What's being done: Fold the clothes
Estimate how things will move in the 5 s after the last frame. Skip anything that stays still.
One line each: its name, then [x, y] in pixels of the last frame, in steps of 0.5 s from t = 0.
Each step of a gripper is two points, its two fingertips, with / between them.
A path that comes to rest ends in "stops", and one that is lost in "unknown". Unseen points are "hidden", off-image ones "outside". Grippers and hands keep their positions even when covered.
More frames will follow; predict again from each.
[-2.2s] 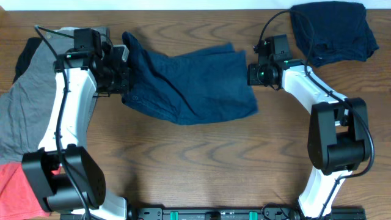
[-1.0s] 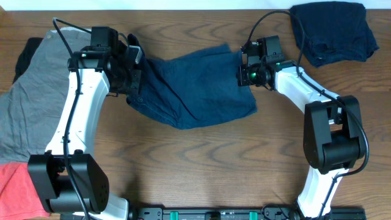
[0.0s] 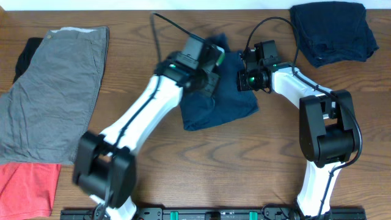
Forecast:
navy blue shorts: [216, 88] [216, 87] [214, 86] [214, 86] [214, 86] [213, 85] [279, 52] [318, 25] [335, 23] [339, 33] [338, 38]
robot's left gripper: [211, 79]/[212, 80] [215, 77]/[227, 82] [198, 62]/[225, 70] [129, 51]/[162, 50] [124, 54]/[157, 53] [125, 55]/[157, 54] [125, 54]/[157, 53] [125, 53]/[157, 51] [125, 48]/[157, 47] [123, 44]/[156, 43] [124, 48]/[156, 47]
robot's right gripper: [238, 83]/[238, 83] [245, 71]/[252, 71] [245, 63]/[263, 63] [227, 77]/[250, 75] [229, 81]/[245, 77] [233, 77]/[233, 77] [279, 34]/[279, 34] outside outside [338, 21]/[349, 45] [333, 33]/[364, 49]

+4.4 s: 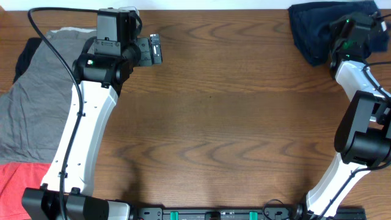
navy blue shorts: [340, 32] [339, 37] [338, 40] stops
robot's left gripper: [123, 45]/[156, 43] [124, 48]/[156, 46] [124, 48]/[156, 47] [124, 48]/[156, 47] [124, 48]/[156, 47] [124, 48]/[156, 47] [124, 48]/[156, 47] [124, 48]/[156, 47] [124, 54]/[156, 53] [102, 83]/[136, 80] [105, 119]/[137, 117]
robot's right gripper: [346, 16]/[351, 29] [340, 30]/[366, 50] [279, 69]/[309, 69] [280, 75]/[312, 65] [276, 114]/[308, 101] [272, 130]/[303, 118] [282, 124]/[316, 119] stops

